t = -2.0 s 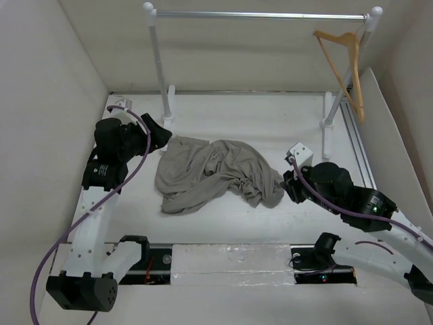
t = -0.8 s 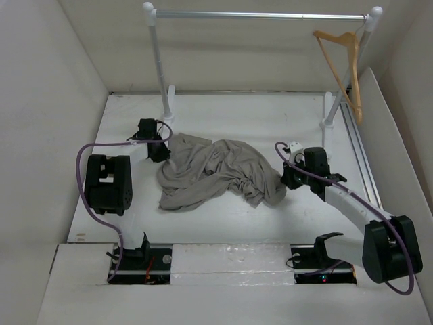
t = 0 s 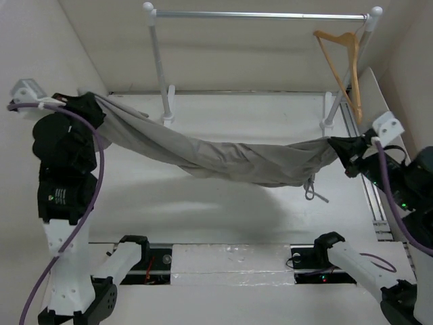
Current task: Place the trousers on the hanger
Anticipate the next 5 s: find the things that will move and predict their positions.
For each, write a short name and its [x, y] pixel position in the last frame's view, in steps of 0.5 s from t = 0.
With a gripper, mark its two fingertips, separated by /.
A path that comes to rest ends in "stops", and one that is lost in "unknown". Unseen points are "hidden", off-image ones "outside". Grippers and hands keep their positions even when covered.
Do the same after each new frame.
grey trousers: [218, 154] [213, 201] [231, 177] [229, 176] [227, 178] [225, 180] [223, 183] [223, 182] [223, 181] [223, 181] [215, 178]
robot's left gripper: [88, 94]/[90, 93] [111, 134]/[113, 133] [129, 131]/[147, 119] [134, 153]/[140, 146] [144, 175]/[149, 169] [110, 176]/[111, 174] [114, 167]/[121, 156] [151, 157]/[154, 153] [152, 152]/[157, 145] [156, 149]/[157, 147] [108, 90]/[108, 88]
robot's right gripper: [331, 135]/[331, 135] [315, 153]/[315, 153] [321, 146]/[321, 146] [316, 156]/[316, 156] [312, 159]/[312, 159] [311, 163]/[311, 163] [313, 165]/[313, 165] [311, 153]/[311, 153] [316, 149]/[316, 149] [314, 148]/[314, 148] [307, 148]/[307, 148]

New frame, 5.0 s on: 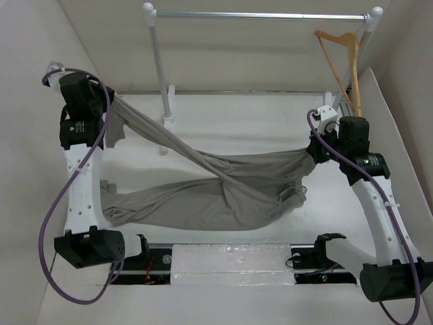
grey trousers: [215, 178] [222, 183] [222, 179] [222, 180] [221, 179] [224, 172] [227, 164] [228, 162] [227, 166] [225, 170] [222, 171]
robot's left gripper: [107, 90]/[108, 88] [140, 143]/[149, 136] [114, 160]/[119, 153] [128, 180]/[131, 175] [113, 147]/[114, 146] [81, 87]/[82, 86] [92, 68]/[93, 67] [95, 134]/[96, 132] [100, 143]/[101, 142] [110, 152]/[119, 137] [226, 181]/[238, 181]
robot's right gripper: [307, 148]/[307, 148] [317, 140]/[317, 140] [322, 130]/[322, 130] [319, 135]/[319, 135] [323, 133]/[323, 133] [333, 127]/[333, 127] [335, 118]/[335, 118] [331, 123]/[331, 123] [330, 123]/[335, 123] [315, 124]/[331, 122] [322, 178]/[337, 180]

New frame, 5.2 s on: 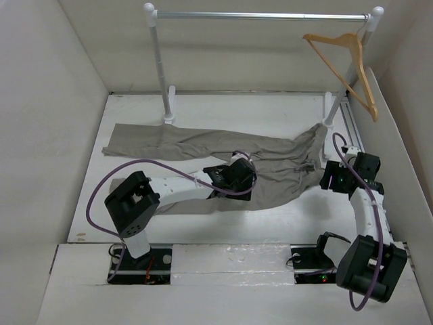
robot's left gripper: [236, 193]/[248, 195] [230, 199]/[242, 202] [233, 202]/[235, 202] [235, 212]/[237, 212] [224, 200]/[238, 205] [117, 173]/[124, 162] [124, 187]/[132, 181] [120, 188]/[123, 184] [115, 181]/[116, 180] [94, 170]/[95, 168] [96, 144]/[100, 138]
robot's right gripper: [320, 182]/[334, 184] [316, 175]/[328, 177] [326, 169]/[326, 169] [344, 185]/[344, 185] [345, 170]/[368, 172] [293, 179]/[297, 177] [270, 189]/[275, 180] [270, 187]/[276, 177] [269, 185]/[275, 175] [265, 190]/[270, 179] [267, 187]/[273, 176]

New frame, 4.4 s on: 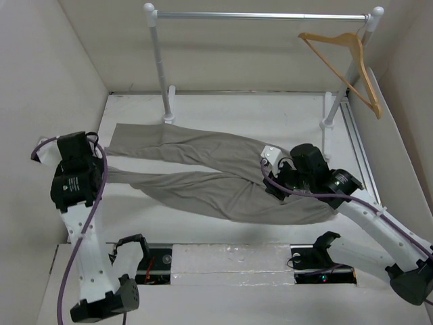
robot's left gripper: [94, 167]/[95, 165] [99, 162]/[100, 161] [101, 149]/[109, 142] [102, 185]/[106, 176] [106, 178]/[109, 171] [103, 175]/[104, 173] [86, 161]/[87, 159] [110, 150]/[110, 149] [121, 145]/[122, 144] [122, 144]/[123, 143] [108, 145]/[109, 143]
robot's right gripper: [265, 190]/[270, 179] [266, 188]/[272, 177] [266, 185]/[270, 178] [266, 183]/[269, 177] [266, 186]/[272, 175] [277, 183]/[287, 173] [292, 194]/[301, 190] [324, 199]/[334, 202] [315, 213]/[323, 217] [312, 216]/[318, 220] [334, 193]/[334, 193]

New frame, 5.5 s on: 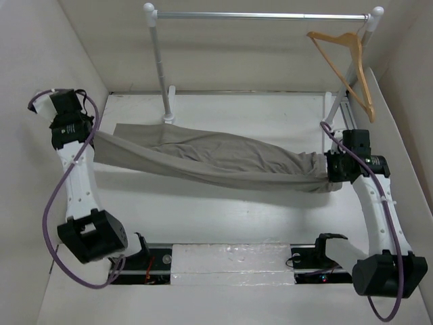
grey trousers: [216, 160] [216, 158] [218, 151] [217, 152] [216, 152] [216, 152] [216, 151] [221, 164] [219, 180] [218, 185] [216, 186]
robot's left gripper: [81, 125]/[82, 124] [87, 118]/[88, 117] [100, 107]/[104, 103] [108, 132]/[118, 122] [108, 171]/[115, 156] [113, 154]/[114, 147] [110, 149]/[111, 148] [97, 164]/[98, 163] [94, 194]/[95, 193] [97, 170]/[110, 155] [192, 162]/[210, 159]
robot's right gripper: [333, 177]/[333, 177] [325, 160]/[325, 160] [323, 143]/[323, 143] [293, 145]/[313, 140] [270, 172]/[287, 162] [298, 179]/[317, 184] [316, 170]/[322, 175] [339, 180]/[339, 180] [336, 200]/[337, 200] [330, 182]/[350, 192] [329, 191]/[348, 202]

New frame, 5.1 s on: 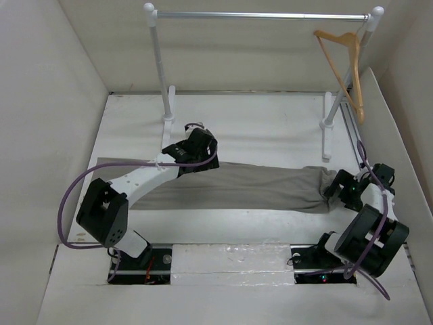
grey trousers: [215, 186] [216, 186] [221, 185] [232, 183] [214, 182] [193, 184] [181, 187] stops
robot's left gripper: [196, 166]/[214, 163] [190, 171]/[208, 167] [192, 177]/[210, 175] [232, 176]/[250, 179] [168, 118]/[188, 110] [122, 96]/[142, 84] [112, 106]/[134, 94] [134, 168]/[148, 160] [128, 183]/[140, 175] [126, 176]/[127, 175] [114, 168]/[124, 159]
robot's right gripper: [326, 193]/[344, 204] [329, 182]/[337, 187] [343, 179]/[344, 179] [355, 147]/[355, 147] [265, 145]/[265, 145] [166, 144]/[166, 144] [170, 178]/[181, 170] [231, 187]/[236, 181] [241, 184]/[248, 175] [239, 193]/[239, 193] [234, 193]/[235, 190]

